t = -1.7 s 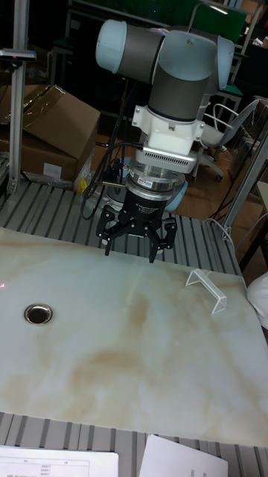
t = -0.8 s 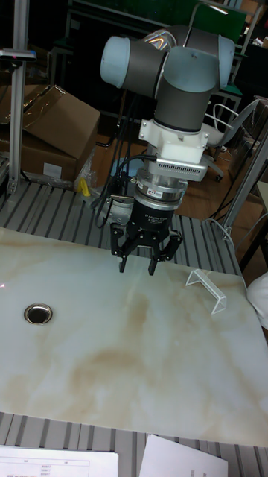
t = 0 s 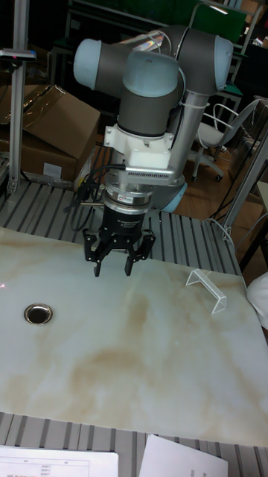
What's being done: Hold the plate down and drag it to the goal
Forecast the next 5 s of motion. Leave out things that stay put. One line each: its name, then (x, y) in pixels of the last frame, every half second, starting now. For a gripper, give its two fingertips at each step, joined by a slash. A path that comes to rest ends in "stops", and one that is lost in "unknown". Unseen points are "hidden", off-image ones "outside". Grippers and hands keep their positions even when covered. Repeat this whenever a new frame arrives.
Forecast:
black two-finger gripper: (97, 276)/(128, 275) (80, 274)/(110, 273) (65, 278)/(94, 276) (51, 290)/(79, 289) (36, 302)/(63, 300) (15, 309)/(44, 307) (10, 313)/(36, 311) (9, 316)/(33, 314) (12, 317)/(34, 315) (15, 318)/(35, 317) (19, 319)/(36, 317)

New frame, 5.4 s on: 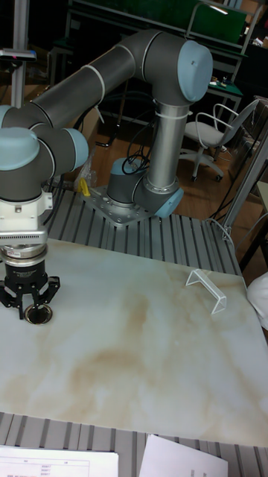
small round metal plate: (38, 314) (43, 314) (48, 313) (56, 312) (63, 311) (71, 311) (80, 311) (93, 311) (103, 310) (107, 308) (113, 306)
black two-finger gripper: (21, 319)/(36, 317) (27, 318)/(33, 317) (33, 316)/(37, 315) (41, 314)/(45, 313) (50, 312)/(54, 311) (58, 311)/(62, 310) (69, 310)/(73, 309) (81, 310)/(85, 309) (92, 309)/(96, 308) (96, 307)/(100, 306) (102, 305)/(106, 304)

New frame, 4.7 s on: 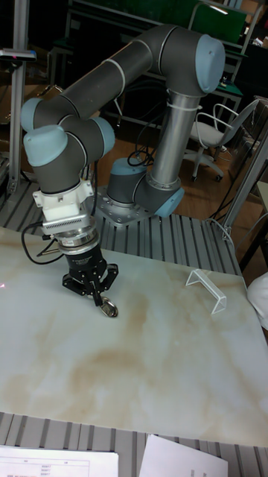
small round metal plate: (108, 307) (116, 305) (123, 304) (131, 303) (139, 302) (147, 301) (154, 303) (160, 301) (165, 298) (171, 298) (178, 298)
black two-finger gripper: (98, 306)/(101, 305) (105, 305)/(109, 304) (113, 304)/(116, 303) (120, 303)/(124, 302) (129, 302)/(132, 301) (137, 301)/(141, 301) (144, 303)/(148, 302) (150, 301)/(154, 300) (155, 297)/(159, 296) (162, 297)/(166, 296) (169, 298)/(172, 296)

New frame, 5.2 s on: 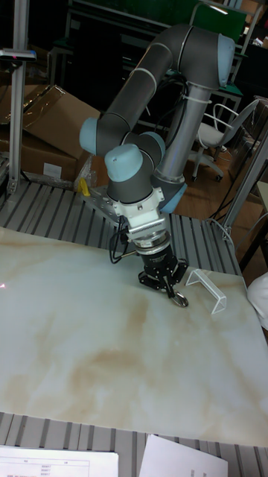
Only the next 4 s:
small round metal plate: (179, 298) (184, 298) (189, 298) (193, 298) (196, 298) (199, 298) stops
black two-finger gripper: (170, 298)/(173, 296) (175, 298)/(179, 296) (180, 298)/(184, 296) (183, 298)/(188, 296) (185, 298)/(194, 294) (187, 298)/(200, 293) (179, 298)/(189, 294) (168, 298)/(174, 296) (159, 298)/(162, 298)

